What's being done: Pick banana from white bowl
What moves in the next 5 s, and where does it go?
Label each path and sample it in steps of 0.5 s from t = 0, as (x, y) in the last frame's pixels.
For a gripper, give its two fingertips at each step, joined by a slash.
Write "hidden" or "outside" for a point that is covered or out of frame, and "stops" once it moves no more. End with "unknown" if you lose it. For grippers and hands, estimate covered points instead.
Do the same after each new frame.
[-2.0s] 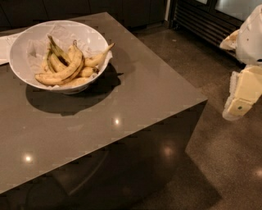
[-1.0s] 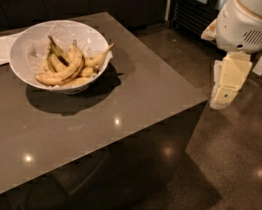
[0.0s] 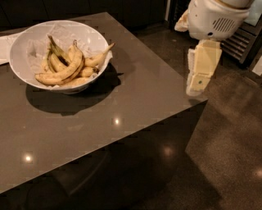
robot gripper: (192, 94)/(176, 28) (174, 85)/(159, 27) (162, 82)/(148, 26) (146, 73)/(129, 17) (133, 67)/(112, 11) (120, 62)/(96, 7) (108, 57)/(81, 2) (98, 59)/(71, 12) (89, 61)/(62, 21) (81, 62)/(55, 29) (79, 63)/(52, 33)

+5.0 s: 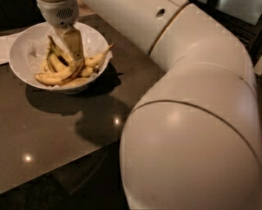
robot gripper: (79, 63)/(52, 33) (78, 67)/(55, 40) (77, 70)/(57, 44) (77, 71)/(58, 46) (77, 73)/(60, 48) (79, 74)/(61, 50) (79, 75)/(62, 50) (79, 75)/(62, 51) (79, 77)/(62, 52) (79, 79)/(63, 55) (81, 80)/(65, 57)

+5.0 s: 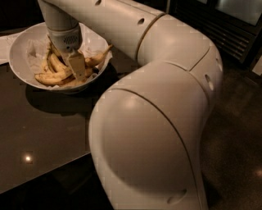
yellow spotted banana: (64, 70) (64, 70) (64, 70) (65, 69) (65, 67) (62, 60) (59, 55) (62, 52) (67, 51) (79, 50) (103, 51)
robot gripper: (81, 80)/(65, 57) (79, 79)/(67, 61) (79, 78)/(69, 64) (79, 77)/(70, 65) (79, 75)/(71, 63) (75, 68)/(69, 55) (73, 64)/(68, 50) (75, 62)/(70, 48) (80, 62)/(75, 48) (90, 64)/(86, 48) (112, 68)/(109, 50)

